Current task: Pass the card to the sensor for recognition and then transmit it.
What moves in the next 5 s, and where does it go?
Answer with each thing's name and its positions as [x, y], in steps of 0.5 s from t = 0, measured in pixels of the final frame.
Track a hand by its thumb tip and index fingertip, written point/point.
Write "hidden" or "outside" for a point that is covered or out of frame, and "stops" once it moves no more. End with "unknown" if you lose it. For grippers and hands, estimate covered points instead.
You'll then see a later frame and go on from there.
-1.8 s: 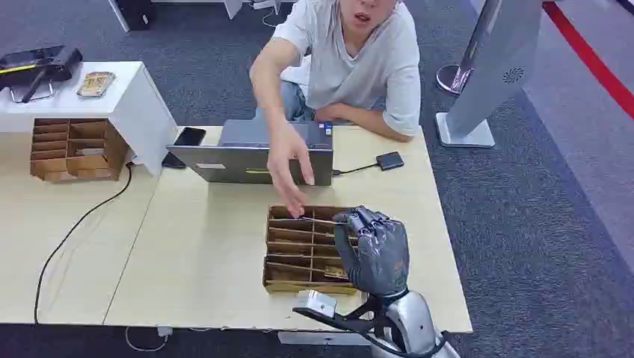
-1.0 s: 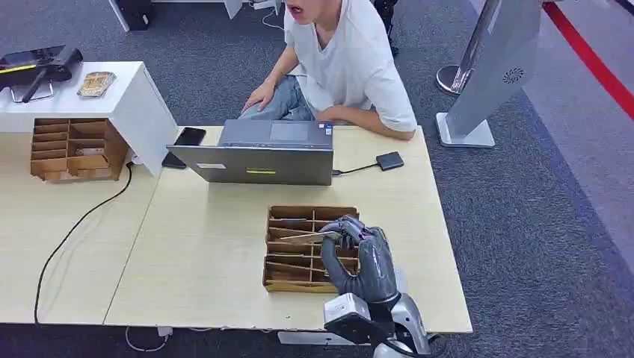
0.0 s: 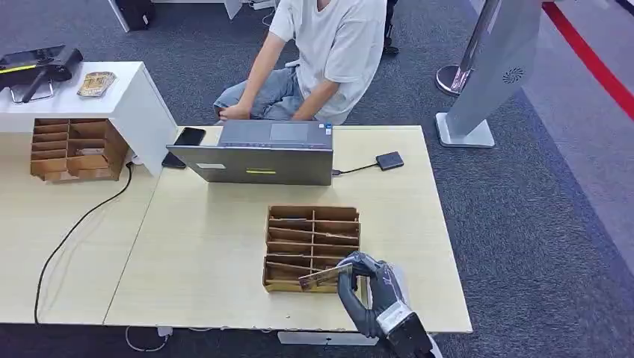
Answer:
brown printed card: [326, 276] [344, 281] [362, 286] [374, 291] [381, 286] [386, 284] [396, 285] [411, 284] [408, 281] [412, 283] [434, 277]
robot hand: [345, 273]/[340, 264] [361, 279]/[357, 269] [377, 286]/[375, 275] [389, 292]/[387, 280] [395, 289]/[394, 277] [399, 287]/[401, 276] [408, 288]/[411, 276] [422, 286]/[425, 273] [421, 280]/[422, 267] [428, 277]/[425, 265] [447, 269]/[444, 256]
human hand on the left: [234, 118]/[221, 118] [235, 92]/[223, 91] [235, 67]/[225, 65] [235, 56]/[224, 53] [239, 94]/[231, 96] [244, 117]/[238, 122] [255, 117]/[250, 124] [263, 116]/[259, 124] stops
human hand on the right: [294, 120]/[291, 128] [281, 111]/[280, 122] [268, 102]/[269, 117] [266, 96]/[268, 114] [279, 104]/[280, 118] [289, 110]/[289, 121] [296, 110]/[294, 122] [292, 110]/[291, 120] stops

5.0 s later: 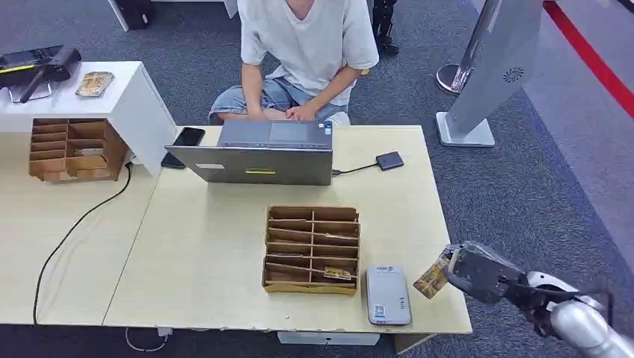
brown printed card: [434, 277] [425, 274] [410, 284] [394, 296] [383, 292] [373, 284] [369, 280] [371, 277] [376, 271] [383, 262] [384, 252]
robot hand: [447, 269]/[444, 256] [436, 265]/[433, 251] [419, 274]/[415, 260] [402, 285]/[399, 270] [390, 281]/[388, 264] [380, 274]/[378, 255] [375, 270]/[374, 250] [378, 268]/[377, 247] [382, 262]/[384, 243] [387, 254]/[392, 238] [388, 246]/[394, 231]

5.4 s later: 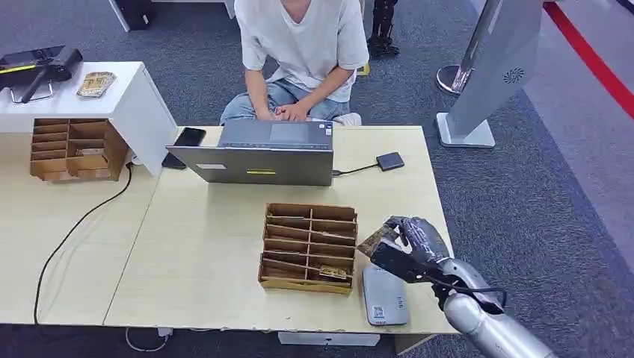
brown printed card: [378, 242] [379, 221] [379, 212] [355, 192] [327, 169] [306, 139] [291, 104] [284, 82] [299, 100] [298, 99] [248, 105]
robot hand: [386, 238]/[388, 225] [390, 219]/[390, 209] [391, 212]/[390, 202] [369, 192]/[368, 182] [341, 169]/[342, 159] [324, 183]/[333, 153] [315, 220]/[337, 160] [315, 260]/[344, 173] [325, 300]/[350, 207] [306, 313]/[344, 234] [306, 311]/[328, 249]
human hand on the left: [275, 118]/[271, 125] [277, 117]/[272, 125] [296, 80]/[300, 93] [302, 101]/[310, 120] [304, 140]/[314, 163] [298, 134]/[308, 157] [285, 99]/[297, 119] [280, 76]/[290, 93] [296, 92]/[297, 107] [292, 94]/[297, 109] [248, 103]/[247, 114]
human hand on the right: [276, 111]/[276, 121] [278, 110]/[280, 121] [278, 109]/[282, 120] [284, 110]/[286, 120] [291, 111]/[291, 121] [290, 111]/[291, 121] [284, 109]/[287, 120] [282, 108]/[284, 118] [291, 106]/[285, 116] [294, 105]/[286, 115] [283, 107]/[279, 117]

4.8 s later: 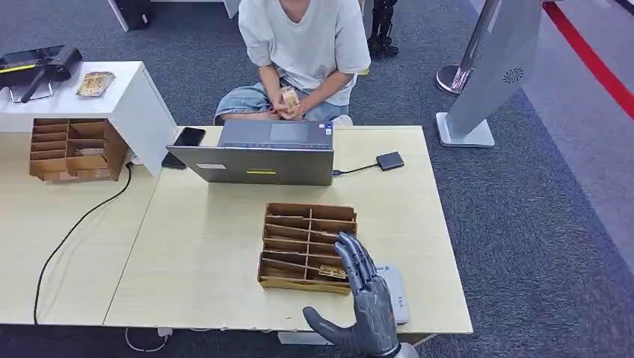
brown printed card: [290, 98] [204, 114] [199, 121] hidden hidden hidden hidden hidden hidden hidden hidden
yellow hotel card: [333, 275] [333, 275] [333, 275] [333, 275] [333, 275] [333, 275] [333, 275] [333, 275] [333, 275] [334, 268] [335, 261]
robot hand: [306, 311]/[337, 245] [306, 312]/[319, 253] [311, 313]/[314, 258] [319, 313]/[320, 260] [326, 309]/[328, 260] [331, 304]/[331, 267] [332, 301]/[332, 260] [331, 295]/[332, 255] [335, 283]/[332, 273] [335, 278]/[331, 268] [336, 274]/[331, 263]
human hand on the left: [284, 97]/[293, 110] [211, 111]/[200, 118] [208, 118]/[194, 122] [209, 121]/[195, 125] [209, 122]/[195, 126] [211, 122]/[198, 127] [212, 123]/[198, 128] [215, 123]/[203, 129] [254, 117]/[248, 125] [261, 116]/[257, 124] [268, 115]/[265, 123]
human hand on the right: [293, 105]/[282, 115] [273, 110]/[275, 119] stops

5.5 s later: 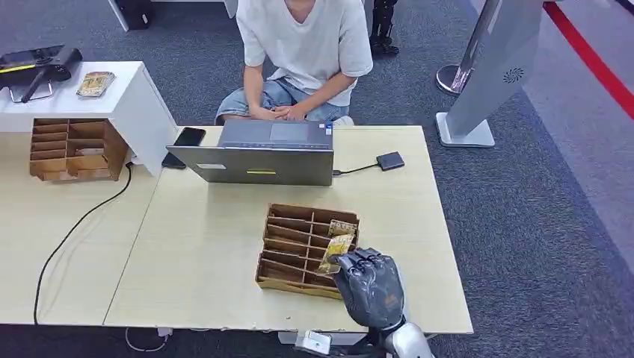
yellow hotel card: [336, 254] [353, 247] [370, 239] [383, 235] [366, 233] [346, 184] [325, 149] [308, 110] [292, 70] hidden hidden
robot hand: [337, 269]/[330, 258] [352, 267]/[346, 253] [368, 266]/[363, 248] [381, 263]/[376, 246] [366, 261]/[360, 244] [346, 203]/[340, 189] [323, 168]/[319, 154] [309, 168]/[316, 133] [296, 176]/[318, 114] [275, 183]/[318, 109] [314, 222]/[344, 130]
human hand on the left: [275, 114]/[274, 122] [277, 93]/[283, 113] [278, 73]/[291, 104] [282, 84]/[304, 120] [311, 97]/[337, 138] [353, 155]/[334, 170] [327, 131]/[315, 167] [308, 102]/[303, 130] [292, 72]/[292, 85] [286, 102]/[283, 111] [280, 108]/[278, 117]
human hand on the right: [275, 110]/[276, 119] [277, 110]/[279, 119] [280, 111]/[281, 119] [284, 111]/[285, 120] [288, 112]/[287, 120] [284, 114]/[285, 120] [286, 113]/[286, 120] [285, 112]/[287, 119] [284, 112]/[288, 119] stops

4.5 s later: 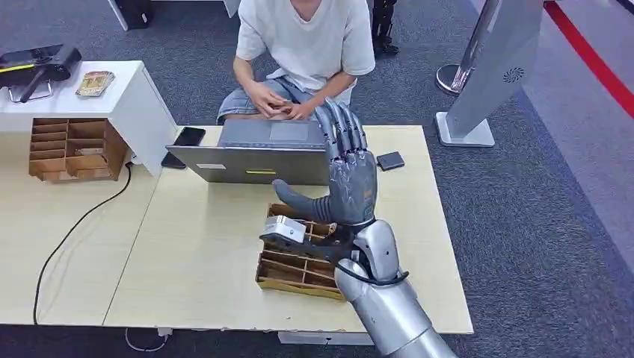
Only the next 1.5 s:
robot hand: [275, 183]/[318, 109] [314, 222]/[344, 130] [337, 256]/[351, 168] [355, 287]/[353, 209]

